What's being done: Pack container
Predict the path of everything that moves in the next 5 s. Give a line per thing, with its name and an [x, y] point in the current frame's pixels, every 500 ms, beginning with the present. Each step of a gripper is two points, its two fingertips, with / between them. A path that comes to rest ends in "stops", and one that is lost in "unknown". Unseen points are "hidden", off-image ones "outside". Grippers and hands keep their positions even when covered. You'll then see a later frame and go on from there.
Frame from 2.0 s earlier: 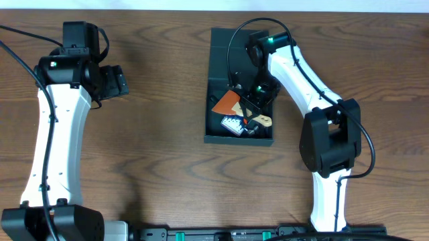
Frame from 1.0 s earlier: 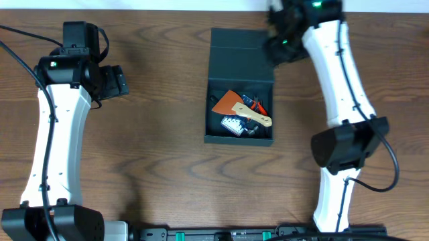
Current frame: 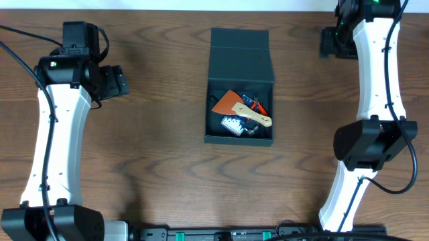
left gripper: [124, 78]/[125, 82] [124, 76]/[125, 80] [131, 67]/[132, 71] [157, 59]/[157, 62] [175, 67]/[175, 69] [193, 75]/[193, 77] [198, 79]/[198, 81] [199, 82]/[199, 84] [201, 82]/[201, 84] [204, 81]/[204, 84] [207, 81]/[207, 83]
right gripper: [322, 56]/[323, 30] [323, 60]/[324, 37] [316, 59]/[317, 41] [302, 60]/[301, 55] [295, 69]/[295, 66] [289, 78]/[289, 76] [287, 79]/[287, 77] [285, 81]/[285, 79] [281, 81]/[281, 79] [277, 82]/[277, 80] [274, 82]/[274, 80]

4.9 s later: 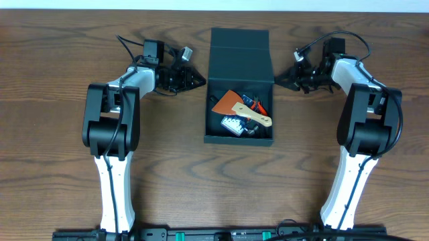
left gripper: [206, 81]/[206, 83] [210, 80]/[210, 82] [213, 72]/[213, 74] [216, 67]/[216, 69] [214, 65]/[214, 67] [212, 64]/[212, 66] [204, 67]/[204, 69] [203, 69]/[203, 71] [208, 66]/[208, 68] stops
right gripper: [274, 82]/[274, 80] [271, 82]/[271, 80] [272, 82]/[272, 80] [273, 80]/[273, 78] [274, 69]/[274, 67] [278, 66]/[278, 64] [289, 71]/[289, 69] [279, 78]/[279, 76] [270, 78]/[270, 76] [268, 72]/[268, 70] [265, 69]/[265, 67]

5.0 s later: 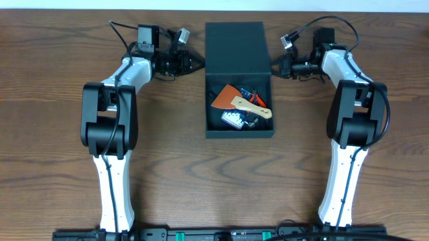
dark green hinged box: [239, 81] [238, 78] [237, 75] [237, 71] [238, 68] [241, 82] [241, 108] stops
left gripper: [207, 63]/[207, 65] [207, 61]/[207, 63] [206, 60]/[206, 62] [207, 58]/[207, 60] [208, 56]/[208, 58] [215, 60]/[215, 62] [220, 64]/[219, 66] [220, 63]/[220, 66] [236, 83]/[235, 87] [244, 96]/[243, 99] [244, 100]/[243, 103]
right gripper: [265, 69]/[265, 67] [265, 68]/[265, 66] [264, 66]/[264, 64] [263, 59]/[263, 57] [261, 54]/[261, 52] [260, 54]/[260, 52] [259, 53]/[259, 51] [262, 56]/[259, 52] [275, 67]/[264, 60] [289, 74]/[271, 66] [293, 53]/[286, 43]

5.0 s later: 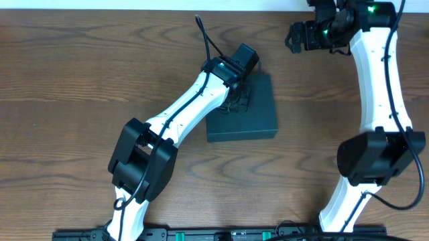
left gripper: [244, 100]/[243, 103] [245, 100]/[243, 103] [227, 74]/[227, 78] [192, 52]/[192, 56] stops
right gripper: [293, 53]/[286, 43] [296, 55]/[292, 44] [296, 55]/[292, 44] [296, 55]/[292, 44] [304, 57]/[297, 37] [326, 57]/[351, 31] [340, 72]/[409, 48] [313, 107]/[369, 91] [298, 125]/[343, 114] [298, 128]/[340, 120] [300, 129]/[340, 125]

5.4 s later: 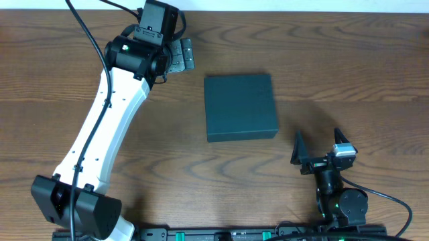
left gripper: [192, 52]/[192, 56] [192, 52]/[192, 56] outside outside outside outside outside [56, 145]/[80, 118] [67, 150]/[89, 124] [78, 155]/[98, 131] [78, 153]/[104, 131]

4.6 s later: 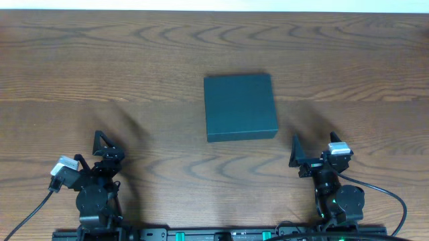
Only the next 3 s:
left gripper: [77, 155]/[97, 131] [78, 153]/[105, 132] [80, 150]/[114, 133] [86, 143]/[126, 135] [88, 141]/[131, 136] stops

